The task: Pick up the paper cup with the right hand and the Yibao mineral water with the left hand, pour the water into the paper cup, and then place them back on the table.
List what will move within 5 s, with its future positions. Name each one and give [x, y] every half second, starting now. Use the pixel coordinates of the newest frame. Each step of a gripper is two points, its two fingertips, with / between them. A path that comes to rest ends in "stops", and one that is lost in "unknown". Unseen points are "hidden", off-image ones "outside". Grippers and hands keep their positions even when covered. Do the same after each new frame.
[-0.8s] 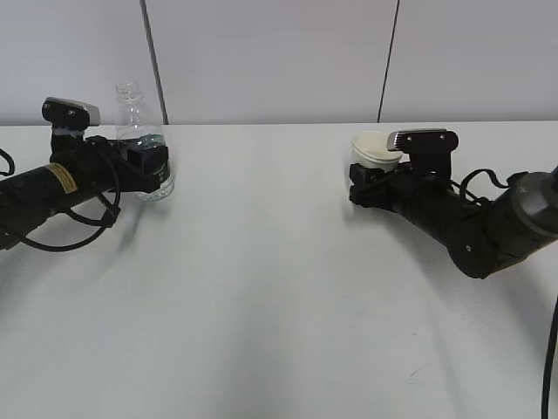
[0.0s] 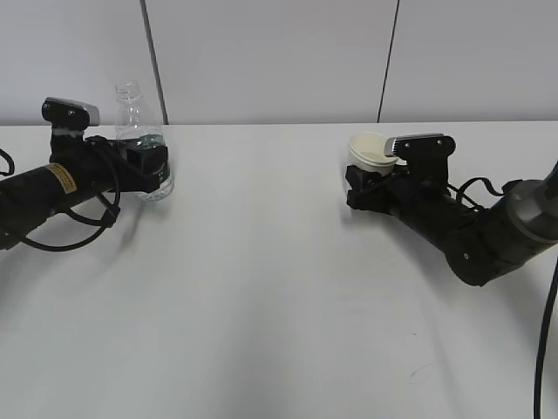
robot's left gripper: [148, 148]/[164, 153] [148, 148]/[164, 153] [148, 148]/[164, 153] [147, 147]/[163, 153] [147, 147]/[163, 153] [142, 143]/[168, 152] [134, 110]/[163, 119] [114, 64]/[147, 74] [73, 18]/[111, 23] [32, 1]/[76, 0] outside
robot's right gripper: [353, 173]/[381, 169] [348, 174]/[384, 169] [351, 183]/[387, 178] [357, 185]/[393, 180] [371, 184]/[408, 179] [382, 164]/[423, 157] [382, 153]/[423, 145] [395, 103]/[440, 94] [400, 37]/[446, 29] outside outside

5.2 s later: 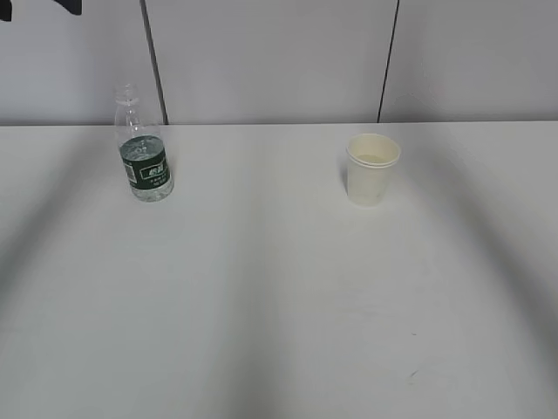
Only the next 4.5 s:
robot's left gripper: [19, 6]/[68, 2] outside/[49, 59] [3, 58]/[52, 60] outside outside outside stops
robot's right gripper: outside [469, 13]/[527, 13] [458, 27]/[515, 31] outside outside outside stops

